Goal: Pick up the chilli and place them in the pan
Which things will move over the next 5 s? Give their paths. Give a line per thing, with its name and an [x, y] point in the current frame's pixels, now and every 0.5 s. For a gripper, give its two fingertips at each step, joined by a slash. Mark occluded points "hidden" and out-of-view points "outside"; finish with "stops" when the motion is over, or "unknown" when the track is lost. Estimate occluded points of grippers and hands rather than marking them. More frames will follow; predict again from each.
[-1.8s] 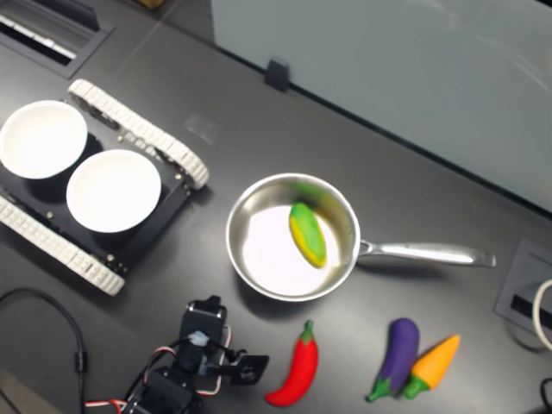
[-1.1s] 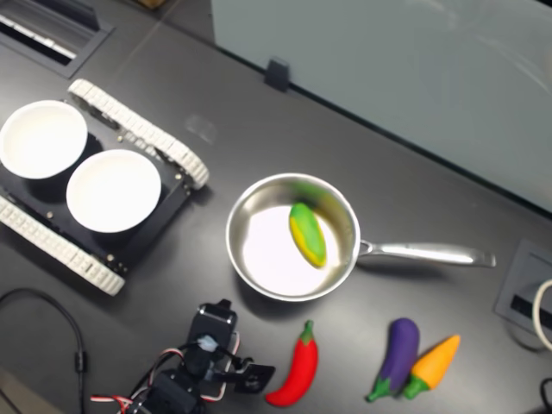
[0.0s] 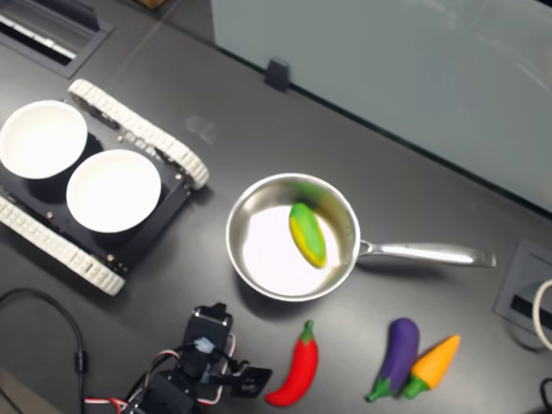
black robot gripper: [221, 304]/[219, 309] [229, 308]/[228, 313] [253, 305]/[251, 311] [277, 303]/[273, 310] [303, 313]/[297, 325] [320, 312]/[308, 349] [313, 310]/[308, 373] [285, 323]/[304, 386] [276, 340]/[306, 392] [275, 349]/[305, 391] [273, 354]/[303, 388]

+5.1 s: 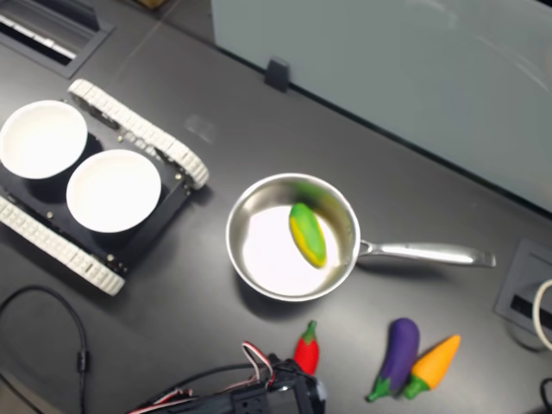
red chilli pepper: [298, 368] [302, 368] [305, 368] [294, 348] [293, 322] [289, 291] [286, 262] [295, 249] [300, 244] [289, 238] [279, 250]
black robot gripper: [273, 354]/[303, 388] [285, 356]/[306, 384] [298, 357]/[310, 380] [292, 338]/[298, 360] [288, 314]/[289, 335] [285, 283]/[281, 301] [284, 255]/[279, 272] [293, 242]/[287, 258] [297, 237]/[291, 253] [287, 229]/[280, 245] [275, 218]/[265, 251]

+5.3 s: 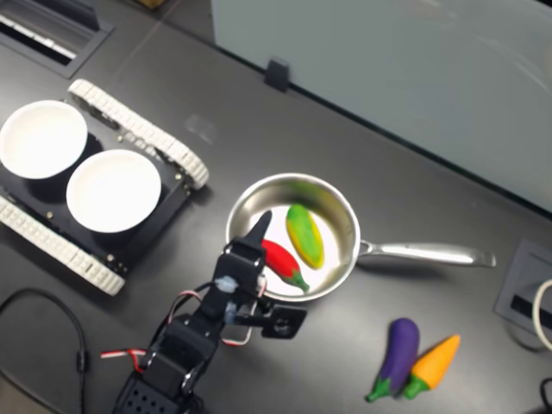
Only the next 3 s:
black robot gripper: [268, 212]/[256, 257] [253, 240]/[239, 279] [241, 262]/[227, 294] [232, 277]/[221, 301] [225, 290]/[218, 306] [226, 292]/[220, 304] [226, 295]/[223, 302]

